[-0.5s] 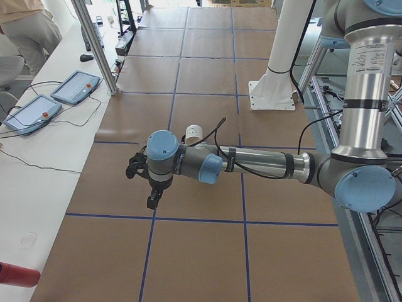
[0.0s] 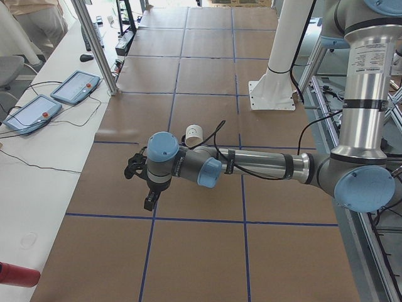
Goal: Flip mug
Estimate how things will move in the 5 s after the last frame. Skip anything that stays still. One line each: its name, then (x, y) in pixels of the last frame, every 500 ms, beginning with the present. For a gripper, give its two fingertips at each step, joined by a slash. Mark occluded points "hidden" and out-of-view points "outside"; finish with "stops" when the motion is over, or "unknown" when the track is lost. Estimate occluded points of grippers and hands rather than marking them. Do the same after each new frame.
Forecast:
white mug with black handle: (193, 135) hidden hidden hidden (193, 135) (193, 135) (193, 135) (193, 132) (191, 115) (189, 98) (191, 87)
black two-finger gripper: (146, 208)/(151, 210) (156, 192)/(160, 194) (165, 176)/(169, 177) (177, 160)/(181, 161) (193, 147)/(197, 148) (194, 143)/(197, 144) (194, 139)/(198, 140) (194, 132)/(197, 134) (191, 112)/(194, 114) (189, 93)/(191, 94) (189, 80)/(191, 83)

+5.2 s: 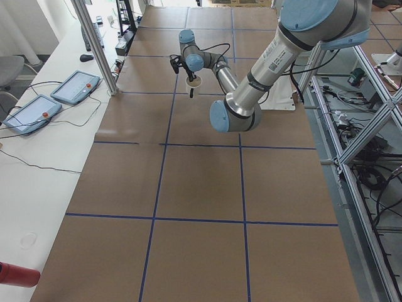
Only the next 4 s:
white mug with black handle: (193, 86) (198, 88) (202, 89) stops
black two-finger gripper: (191, 79)/(192, 82) (196, 79)/(197, 82) (199, 82)/(200, 85) (182, 103)/(184, 106) (166, 134)/(169, 136) (158, 186)/(164, 188) (163, 201)/(168, 204) (167, 217)/(172, 219) (169, 223)/(174, 225)

